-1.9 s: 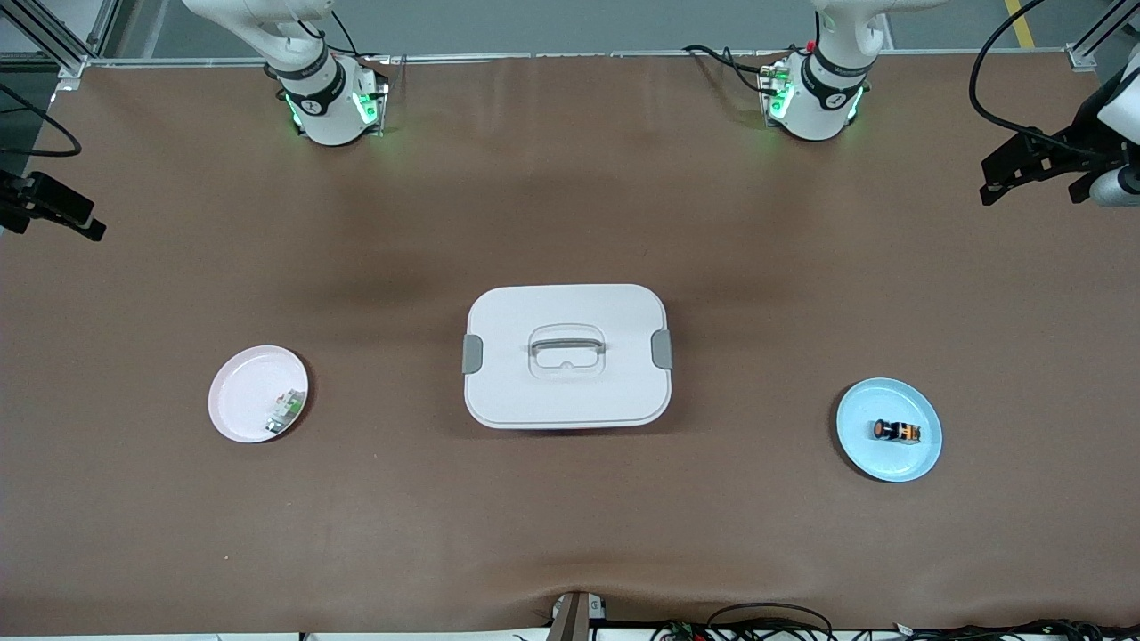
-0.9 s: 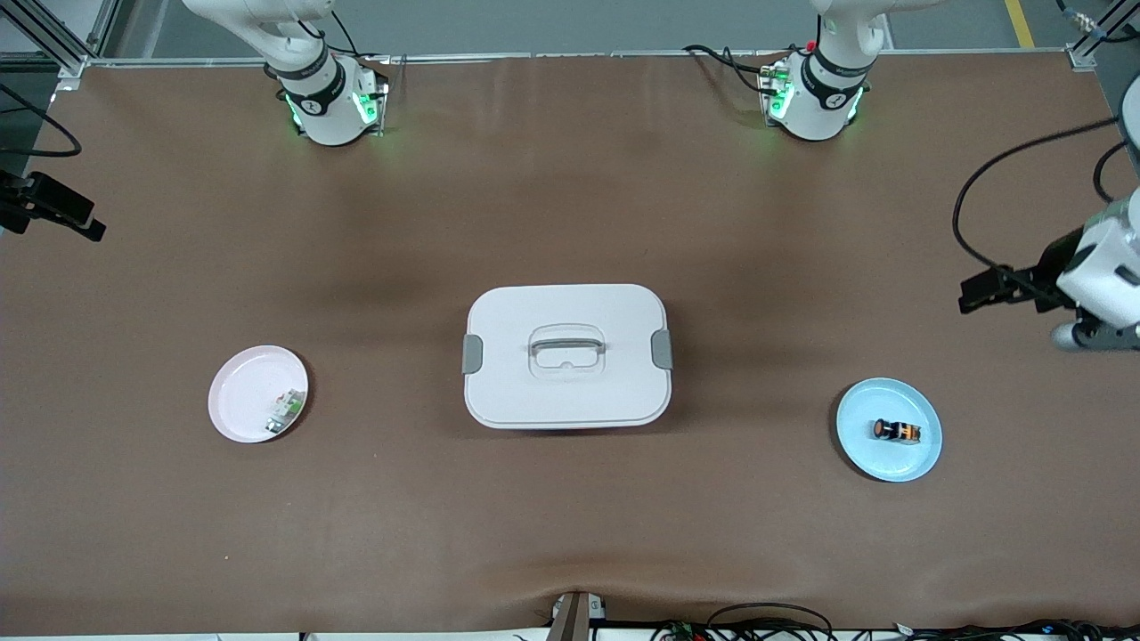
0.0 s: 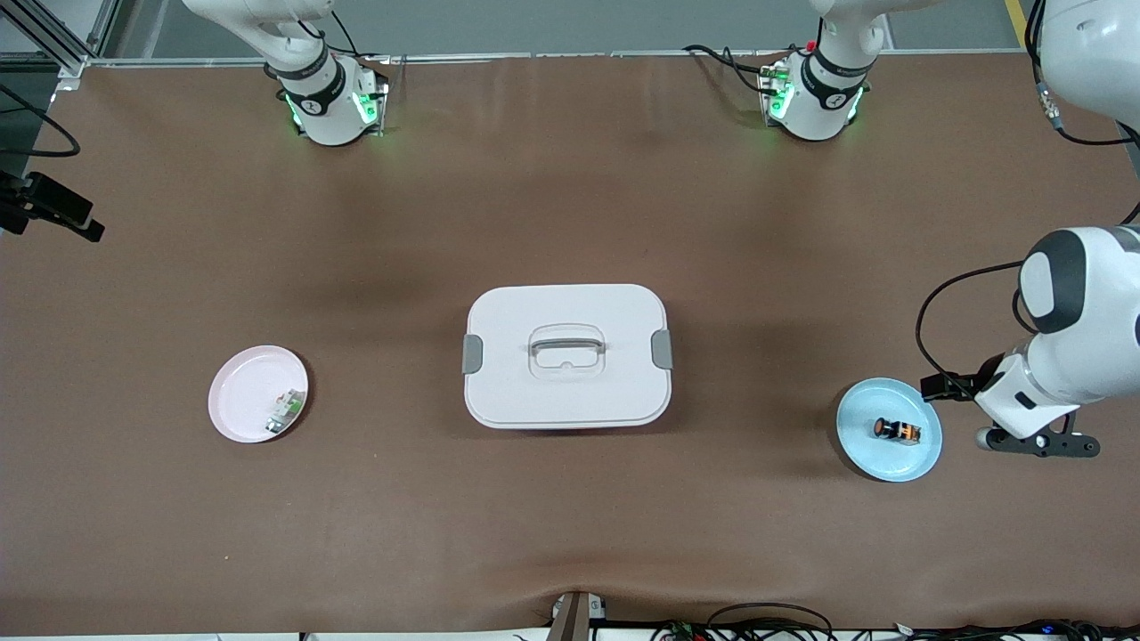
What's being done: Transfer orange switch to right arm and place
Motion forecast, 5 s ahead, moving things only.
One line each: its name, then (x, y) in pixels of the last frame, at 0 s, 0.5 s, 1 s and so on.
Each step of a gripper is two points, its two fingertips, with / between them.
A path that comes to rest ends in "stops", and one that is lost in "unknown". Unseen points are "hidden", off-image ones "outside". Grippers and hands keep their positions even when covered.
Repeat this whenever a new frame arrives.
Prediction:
orange and black switch: (898, 431) (898, 431) (898, 431) (898, 431) (898, 431) (898, 431) (898, 431) (902, 429) (912, 413) (899, 385) (843, 352)
robot's left gripper: (929, 397)/(989, 401) (915, 411)/(970, 419) (894, 420)/(946, 429) (889, 423)/(939, 436) (883, 424)/(932, 436) (876, 424)/(924, 436) (876, 426)/(914, 435) (880, 428)/(916, 438) (893, 407)/(931, 417) (884, 381)/(923, 390) (831, 348)/(870, 355)
robot's right gripper: (27, 228)/(98, 235) (29, 229)/(100, 236) (30, 230)/(101, 237) (30, 230)/(101, 237) (30, 230)/(101, 237) (30, 230)/(101, 237) (30, 230)/(101, 237) (30, 230)/(101, 237) (30, 231)/(101, 237) (37, 234)/(107, 240) (64, 255)/(134, 259)

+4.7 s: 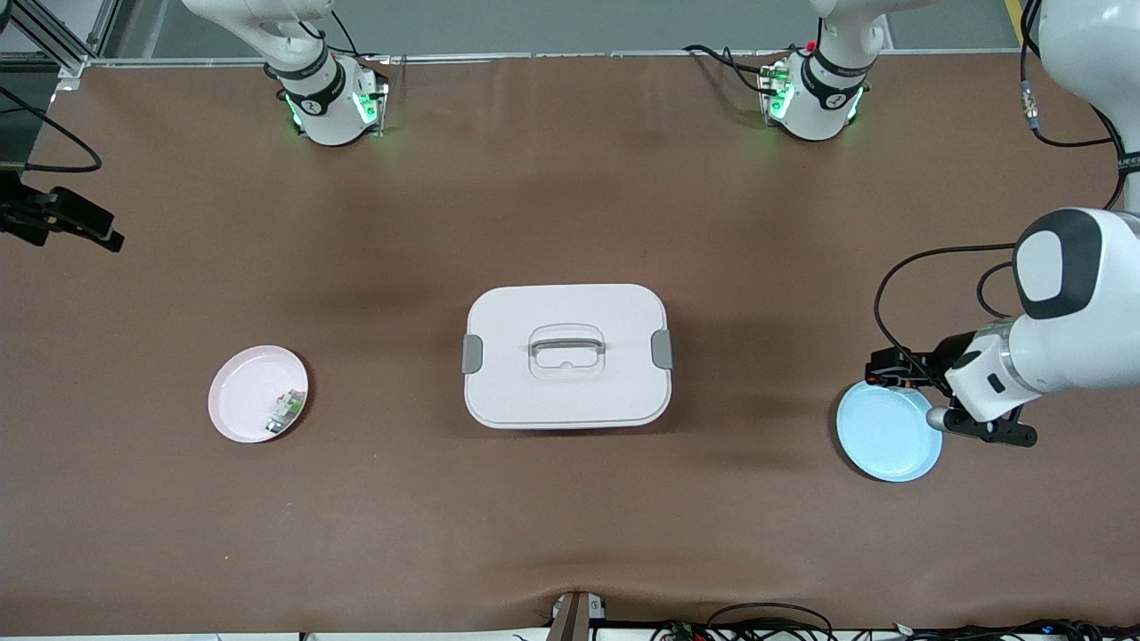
orange and black switch: (891, 376) (819, 340) (747, 305) (700, 287) (653, 270) (605, 253) (573, 243) (554, 238) (547, 236) stops
robot's left gripper: (869, 372)/(908, 381) (803, 336)/(843, 340) (727, 307)/(765, 299) (676, 279)/(713, 263) (629, 271)/(661, 245) (590, 266)/(618, 234) (555, 264)/(576, 225) (534, 268)/(548, 225) (528, 268)/(537, 223) stops
robot's right gripper: (47, 239)/(117, 244) (72, 264)/(142, 267) (119, 263)/(191, 260) (202, 241)/(269, 247) (290, 239)/(347, 245) (375, 259)/(418, 264) (429, 267)/(464, 273) (461, 246)/(498, 248) (482, 235)/(519, 237) (496, 241)/(532, 244) (509, 245)/(549, 237)

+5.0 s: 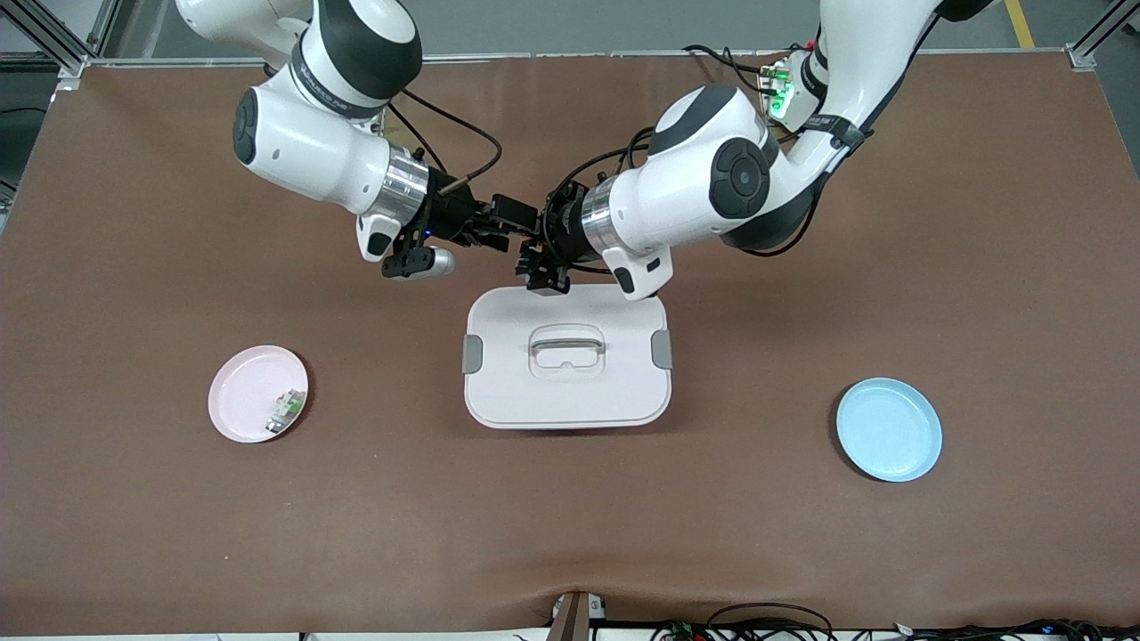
orange and black switch: (541, 235) (541, 235) (540, 235) (538, 235) (533, 236) (468, 253) (378, 276) (293, 300) (248, 328) (203, 356) (185, 375)
robot's left gripper: (522, 271)/(531, 227) (521, 271)/(531, 226) (521, 271)/(531, 227) (521, 271)/(531, 227) (519, 273)/(532, 217) (533, 278)/(546, 218) (621, 304)/(644, 249) (746, 323)/(787, 280) (837, 351)/(892, 317) (906, 324)/(977, 303) (929, 282)/(1009, 267)
robot's right gripper: (509, 245)/(549, 237) (509, 248)/(548, 238) (527, 246)/(545, 242) (528, 246)/(545, 242) (527, 247)/(544, 244) (507, 251)/(524, 247) (369, 271)/(390, 259) (272, 296)/(293, 279) (190, 333)/(209, 311) (162, 370)/(177, 347) (168, 386)/(180, 364)

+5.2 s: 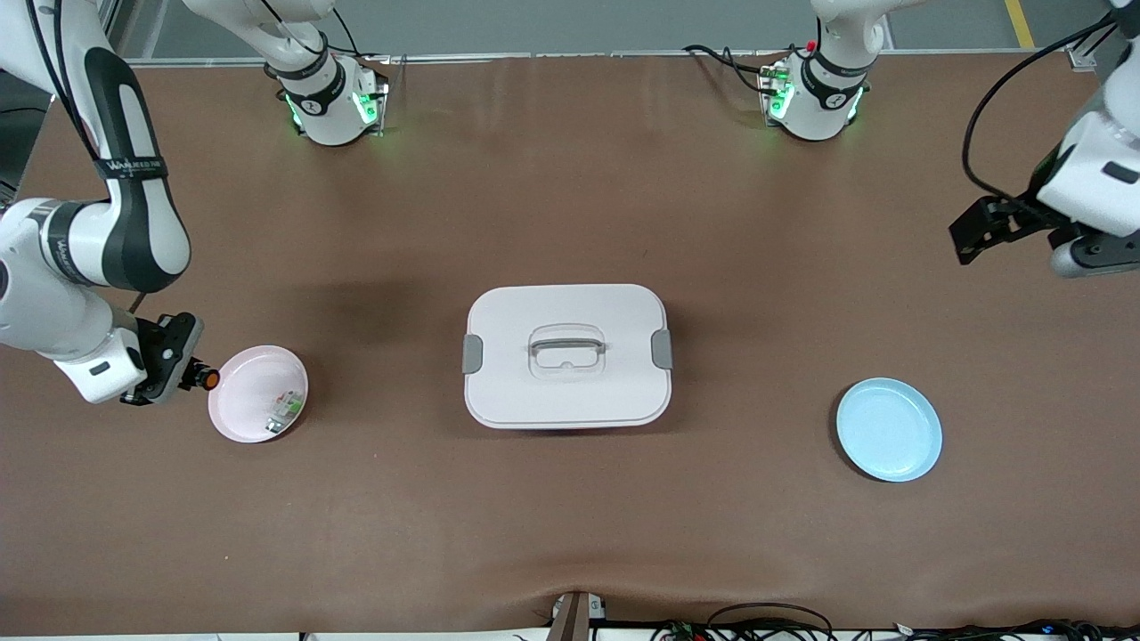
orange and black switch: (199, 376) (218, 376) (231, 385) (238, 391) (241, 394) stops
robot's left gripper: (963, 258)/(1047, 246) (1005, 218)/(1085, 208) (994, 213)/(1071, 204) (994, 210)/(1071, 202) (990, 207)/(1067, 199) stops
robot's right gripper: (182, 386)/(193, 364) (203, 383)/(211, 362) (217, 396)/(224, 376) (224, 404)/(230, 383) (231, 406)/(237, 387) (233, 408)/(239, 389) (233, 409)/(239, 389) (223, 422)/(238, 377) (205, 424)/(223, 379) (214, 412)/(236, 368) (208, 387)/(248, 355)

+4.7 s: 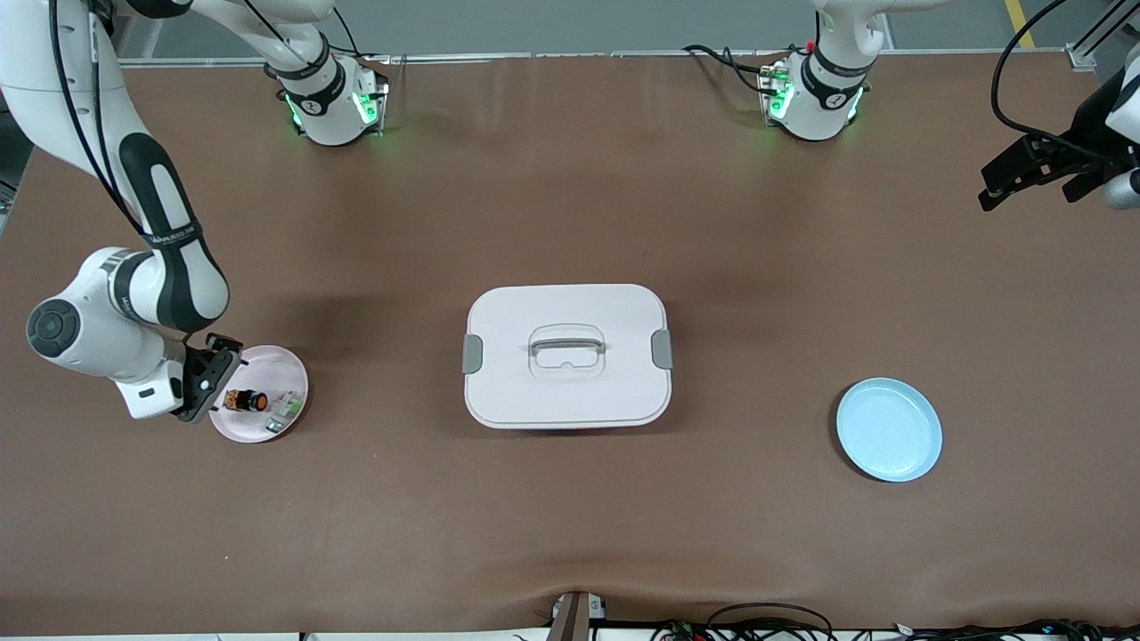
robot's right gripper: (212, 405)/(239, 363) (207, 380)/(251, 355) (198, 364)/(248, 359) (163, 358)/(216, 362) (90, 318)/(151, 325) (52, 287)/(120, 294) (16, 233)/(83, 242) (12, 234)/(81, 242) (0, 243)/(77, 245) stops

